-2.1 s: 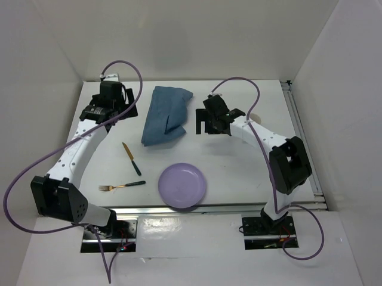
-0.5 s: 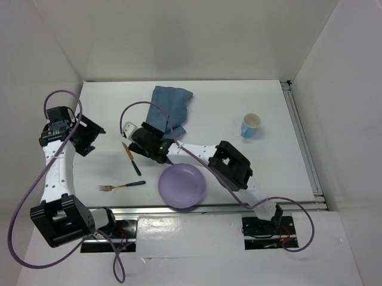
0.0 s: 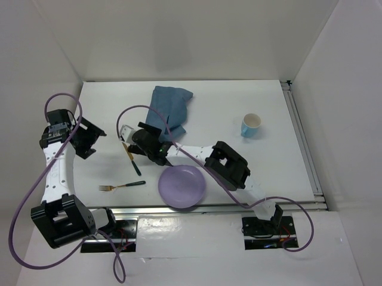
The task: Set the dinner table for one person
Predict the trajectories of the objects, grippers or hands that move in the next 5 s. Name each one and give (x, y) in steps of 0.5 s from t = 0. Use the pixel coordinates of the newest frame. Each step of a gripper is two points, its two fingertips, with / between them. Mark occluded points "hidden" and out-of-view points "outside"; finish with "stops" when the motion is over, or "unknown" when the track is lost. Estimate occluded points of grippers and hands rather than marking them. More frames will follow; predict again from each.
blue cloth placemat: (167, 116) (167, 116) (167, 115) (168, 115) (173, 116) (173, 116) (174, 114) (176, 106) (166, 111) (172, 116) (176, 91)
robot's left gripper: (94, 150)/(104, 134) (95, 150)/(105, 134) (97, 151)/(107, 135) (127, 151)/(136, 140) (146, 150)/(154, 139) (147, 147)/(156, 136) (151, 140)/(151, 140) (132, 97)/(132, 97) (112, 96)/(112, 96) (111, 85)/(111, 85) (123, 57)/(123, 57)
robot's right gripper: (144, 144)/(151, 129) (152, 149)/(158, 134) (152, 137)/(152, 137) (166, 113)/(166, 113) (193, 103)/(193, 103) (197, 105)/(197, 105) (198, 104)/(198, 104) (210, 91)/(210, 91) (223, 95)/(223, 95) (227, 94)/(227, 94) (227, 58)/(227, 58)

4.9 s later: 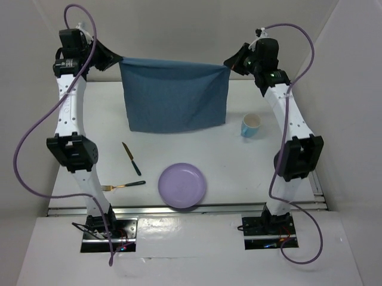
blue cloth placemat: (175, 95) (178, 77) (181, 125) (182, 133) (182, 133) (183, 131) (184, 128) stops
purple plate: (182, 185) (182, 185) (182, 185) (182, 185) (182, 185) (182, 185) (182, 185) (182, 185) (182, 185) (180, 171) (174, 136)
robot's left gripper: (120, 58)/(120, 58) (120, 57)/(120, 57) (117, 122)/(128, 109) (120, 99)/(120, 99) (146, 115)/(146, 115) (148, 123)/(148, 123) (150, 118)/(150, 118) (131, 98)/(145, 92) (123, 138)/(136, 132) (121, 148)/(134, 141) (116, 147)/(128, 140)
robot's right gripper: (226, 62)/(226, 62) (228, 62)/(228, 62) (225, 118)/(239, 124) (228, 89)/(228, 89) (210, 115)/(210, 115) (216, 120)/(216, 120) (215, 114)/(215, 114) (204, 102)/(217, 104) (202, 177)/(218, 178) (199, 187)/(204, 187) (197, 142)/(197, 142)

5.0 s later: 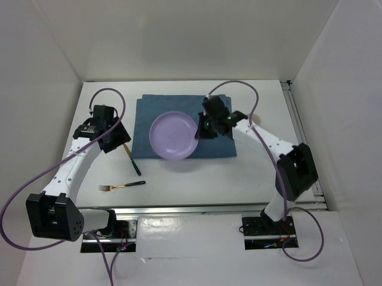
purple plate: (174, 135) (178, 122) stops
gold knife with dark handle: (132, 159) (132, 159) (132, 159) (130, 157) (128, 143) (189, 114) (208, 122) (210, 128) stops
robot's left gripper: (115, 147)/(128, 140) (115, 155)/(130, 146) (129, 170)/(141, 163) (133, 169)/(137, 166) (125, 147)/(127, 145) (190, 123)/(192, 123) (208, 131)/(210, 130) (203, 137)/(214, 135) (184, 136)/(194, 135) (126, 182)/(139, 168) (132, 186)/(142, 173)
robot's right gripper: (197, 137)/(197, 137) (197, 125)/(198, 126) (195, 119)/(208, 123) (202, 118)/(216, 122) (209, 113)/(223, 117) (239, 109)/(252, 116) (248, 120)/(261, 128) (248, 123)/(261, 130) (247, 123)/(261, 131) (239, 126)/(253, 132) (238, 127)/(251, 133)

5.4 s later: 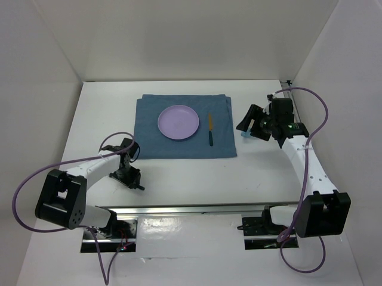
gold fork with dark handle: (125, 181) (142, 146) (152, 126) (151, 129) stops
light blue mug: (251, 125) (251, 125) (251, 125) (251, 125) (251, 125) (249, 122) (248, 118) (226, 99) (216, 96) stops
robot's left gripper: (134, 187)/(137, 183) (143, 146)/(143, 146) (152, 135)/(152, 135) (150, 140)/(150, 140) (141, 136)/(155, 136) (134, 112)/(151, 110) (133, 117)/(150, 115) (133, 114)/(150, 112) (134, 121)/(151, 118) stops
robot's right gripper: (237, 127)/(251, 133) (237, 128)/(250, 134) (242, 126)/(256, 132) (242, 126)/(257, 133) (250, 119)/(265, 127) (251, 122)/(264, 129) (257, 123)/(258, 123) (227, 87)/(228, 88) (224, 97)/(225, 98) (219, 94)/(229, 98) (224, 78)/(241, 85)

